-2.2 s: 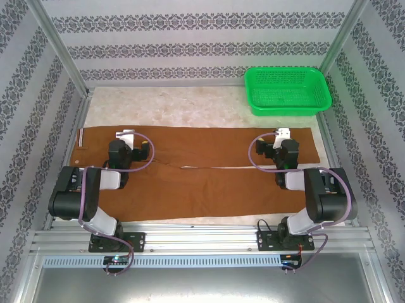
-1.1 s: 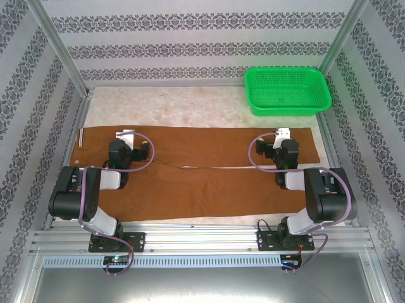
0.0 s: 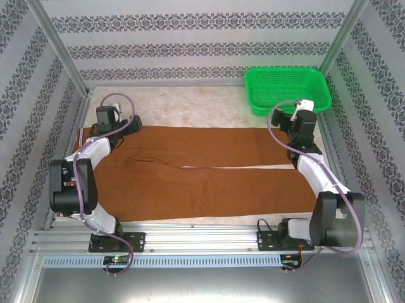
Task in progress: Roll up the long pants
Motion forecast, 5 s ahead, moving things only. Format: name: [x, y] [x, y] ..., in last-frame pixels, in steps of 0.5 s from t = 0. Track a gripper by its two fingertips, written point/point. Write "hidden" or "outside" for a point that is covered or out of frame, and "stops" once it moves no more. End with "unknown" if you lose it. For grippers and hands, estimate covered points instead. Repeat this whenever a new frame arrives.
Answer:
robot's left gripper: [116, 125]/[136, 120] [81, 124]/[102, 114] [74, 136]/[92, 125] [77, 139]/[93, 128] [81, 137]/[89, 132] [86, 135]/[86, 134] [86, 135]/[87, 135] [87, 136]/[87, 135] [87, 136]/[88, 135] [88, 134]/[89, 133] [83, 120]/[83, 119]
robot's right gripper: [280, 111]/[303, 116] [277, 123]/[298, 129] [276, 123]/[297, 130] [276, 122]/[297, 129] [275, 123]/[295, 130] [277, 121]/[297, 128] [304, 125]/[322, 137] [301, 127]/[318, 138] [303, 129]/[310, 134] [307, 139]/[307, 139] [321, 126]/[322, 126]

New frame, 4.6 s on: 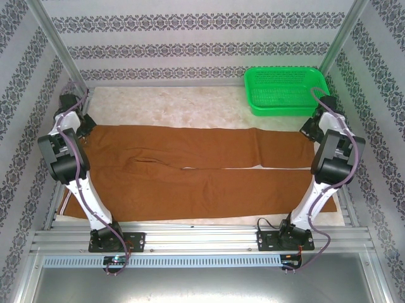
brown long pants: [193, 172] [192, 163] [191, 149] [189, 146] [189, 155] [190, 164] [189, 169] [185, 173] stops
robot's left gripper: [87, 131]/[87, 130] [80, 115]/[81, 114] [73, 103]/[74, 103] [69, 92]/[70, 92] [65, 113]/[66, 113] [69, 135]/[69, 135] [65, 152]/[65, 152] [55, 174]/[56, 162] [40, 162]/[39, 144] [105, 129]/[114, 121] [141, 142]/[141, 142]
robot's right gripper: [310, 138]/[311, 138] [322, 124]/[323, 125] [334, 99]/[335, 100] [335, 89]/[335, 90] [328, 128]/[328, 128] [333, 165]/[333, 165] [331, 187]/[331, 187] [332, 194]/[331, 210] [332, 187]/[333, 208] [297, 141]/[312, 151] [253, 161]/[253, 161]

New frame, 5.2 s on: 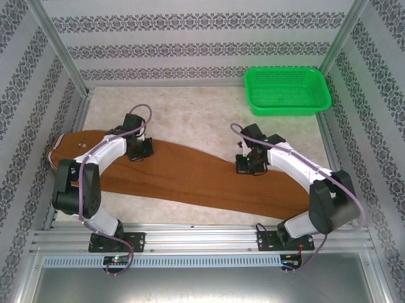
brown long pants: [183, 174] [183, 174] [182, 167] [186, 156] stops
robot's left gripper: [150, 153]/[150, 153] [155, 162]/[155, 162] [159, 158]/[159, 158] [169, 150]/[169, 150] [125, 131]/[147, 124] [79, 157]/[95, 138] [76, 173]/[88, 152] [87, 157]/[90, 152] [87, 138]/[88, 137] [92, 113]/[92, 113] [77, 156]/[82, 150]
robot's right gripper: [240, 172]/[241, 172] [245, 186]/[245, 186] [252, 171]/[252, 172] [262, 152]/[262, 152] [265, 128]/[272, 132] [259, 133]/[266, 137] [256, 133]/[263, 138] [255, 133]/[262, 137] [255, 135]/[261, 139] [256, 134]/[261, 138] [253, 137]/[258, 141]

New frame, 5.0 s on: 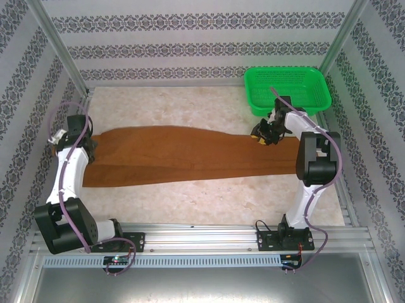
robot's left gripper: [77, 157]/[82, 150] [76, 164]/[86, 150] [86, 149]/[98, 136] [89, 150]/[101, 138] [68, 171]/[80, 151] [79, 190]/[86, 171] [79, 168]/[79, 168] [75, 136]/[75, 135] [71, 135]/[71, 135] [79, 181]/[83, 174] [83, 148]/[83, 146]
robot's right gripper: [253, 137]/[258, 141] [261, 141]/[266, 145] [294, 160]/[300, 167] [298, 161]/[304, 168] [300, 163]/[300, 164] [297, 162]/[298, 162] [296, 164]/[297, 164] [312, 125]/[312, 125] [306, 140]/[306, 141] [299, 163]/[300, 165] [292, 141]/[293, 142]

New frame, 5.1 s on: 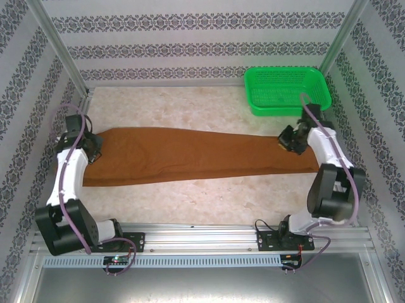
robot's left gripper: [93, 148]/[93, 148] [94, 190]/[94, 190] [94, 190]/[94, 190] [80, 148]/[85, 140] [112, 151]/[115, 148] [112, 155]/[115, 152] [93, 171]/[95, 168] [106, 149]/[109, 146] [108, 147]/[110, 144] stops
robot's right gripper: [281, 144]/[282, 145] [282, 164]/[282, 165] [296, 170]/[296, 171] [321, 152]/[326, 158] [315, 169]/[325, 183] [297, 144]/[305, 154] [280, 149]/[288, 157] [296, 157]/[306, 169] [312, 171]/[321, 185] [318, 172]/[326, 187] [323, 171]/[326, 176]

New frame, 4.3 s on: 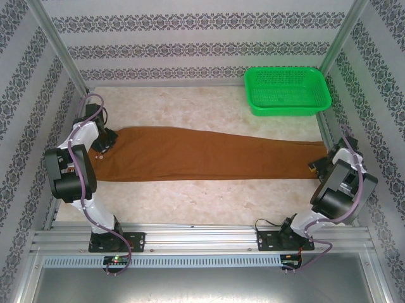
brown long pants: [191, 156] [186, 155] [180, 155] [174, 154] [163, 154] [155, 155] [155, 155] [155, 155] [165, 151] [167, 151] [163, 150]
robot's left gripper: [109, 148]/[111, 146] [110, 148]/[112, 147] [113, 149]/[114, 148] [110, 145]/[119, 137] [106, 148]/[116, 140] [118, 152]/[131, 141] [138, 156]/[151, 148] [142, 157]/[155, 150] [156, 153]/[168, 148] [160, 151]/[173, 146] [176, 147]/[178, 146]
robot's right gripper: [313, 171]/[322, 186] [321, 169]/[329, 182] [323, 162]/[323, 163] [256, 121]/[257, 122] [167, 134]/[169, 133] [165, 143]/[186, 143] [191, 136]/[210, 140] [194, 142]/[212, 146] [195, 143]/[213, 148] [199, 147]/[216, 152] [200, 148]/[217, 153]

